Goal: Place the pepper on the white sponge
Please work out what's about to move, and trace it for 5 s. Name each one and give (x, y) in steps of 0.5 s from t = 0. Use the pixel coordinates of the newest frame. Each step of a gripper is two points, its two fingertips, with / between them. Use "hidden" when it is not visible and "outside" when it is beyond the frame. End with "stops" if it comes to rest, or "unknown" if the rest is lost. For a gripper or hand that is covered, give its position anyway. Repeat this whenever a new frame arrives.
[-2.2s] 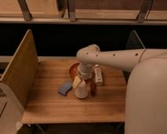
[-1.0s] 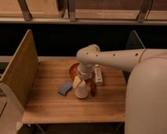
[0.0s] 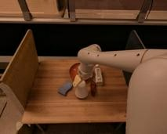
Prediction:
dark red pepper: (93, 88) (93, 88) (93, 88) (93, 88) (93, 88) (93, 88) (93, 88) (93, 88) (93, 88) (93, 88) (93, 84)
robot's right gripper: (75, 87)/(88, 77) (84, 77)/(100, 74) (93, 75)/(110, 76) (94, 81)/(111, 82) (94, 84)/(110, 84) (90, 88)/(106, 87) (94, 87)/(111, 85) (93, 89)/(109, 88) (89, 91)/(104, 89) (93, 91)/(99, 90) (94, 90)/(95, 89)

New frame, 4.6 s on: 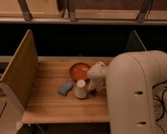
dark red pepper: (93, 88) (93, 83) (92, 79) (84, 77) (74, 77) (68, 82) (70, 86) (69, 87) (68, 87) stops
robot's right gripper: (94, 91)/(98, 90) (93, 89)/(94, 89) (90, 81)/(91, 81) (90, 70)/(91, 70) (70, 80)/(71, 79) (66, 83)/(67, 82) (69, 88)/(70, 87) (68, 88)/(69, 88) (63, 91)/(69, 87) stops

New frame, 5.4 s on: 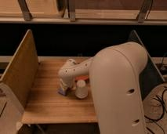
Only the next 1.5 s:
robot's right gripper: (63, 91)/(69, 87) (65, 90)/(68, 88) (62, 92)/(70, 86) (59, 93)/(73, 84)

